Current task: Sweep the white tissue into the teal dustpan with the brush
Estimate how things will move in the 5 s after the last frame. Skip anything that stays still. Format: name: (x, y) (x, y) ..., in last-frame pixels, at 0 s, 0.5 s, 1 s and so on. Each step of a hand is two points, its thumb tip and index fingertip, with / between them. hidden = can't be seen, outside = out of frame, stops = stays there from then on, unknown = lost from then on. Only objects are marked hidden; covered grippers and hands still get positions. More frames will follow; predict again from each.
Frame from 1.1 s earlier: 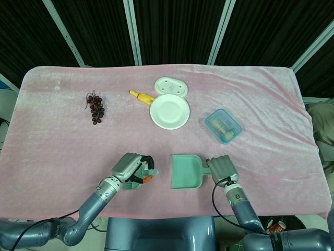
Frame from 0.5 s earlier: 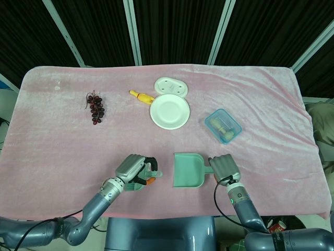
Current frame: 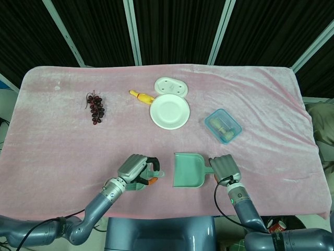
teal hand brush: (142, 176) (153, 176) (169, 172) (172, 166) (152, 164) (155, 165) (178, 170) (190, 171) (177, 159) (142, 144) (118, 143)
teal dustpan: (194, 170) (194, 170) (196, 170) (197, 169) (191, 171) (186, 171) stops
crumpled white tissue: hidden hidden hidden hidden (169, 161) (169, 161) hidden hidden (180, 159) (177, 160) (177, 161)
crumpled white tissue: hidden hidden hidden hidden (156, 176) (156, 176) hidden hidden (176, 174) stops
left robot hand: (158, 178)/(157, 170) (168, 178)/(168, 171) (184, 175)/(184, 167) (187, 168)/(187, 160) (168, 165)/(168, 158) (170, 166)/(170, 159) (193, 171)/(193, 163) (206, 174)/(206, 166) (193, 162)/(193, 154) (159, 155)/(161, 148) (136, 154)/(139, 148)
right robot hand: (215, 175)/(210, 159) (215, 175)/(210, 160) (217, 174)/(212, 159) (218, 174)/(213, 159) (212, 175)/(207, 161) (206, 174)/(201, 160) stops

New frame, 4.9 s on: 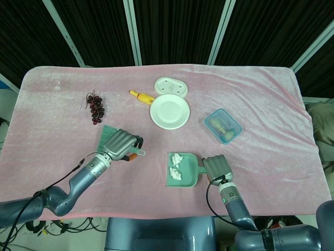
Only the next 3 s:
teal hand brush: (118, 143) (115, 142) (112, 143) (106, 153) (105, 166) stops
left robot hand: (137, 154)/(139, 148) (133, 152)/(136, 146) (130, 154)/(133, 148) (124, 163)/(127, 156) (119, 169)/(125, 154) (107, 168)/(114, 144) (77, 177)/(81, 141)
right robot hand: (208, 175)/(203, 159) (209, 176)/(204, 161) (212, 178)/(204, 156) (216, 181)/(206, 153) (219, 180)/(210, 152) (230, 179)/(222, 148) (256, 180)/(254, 143)

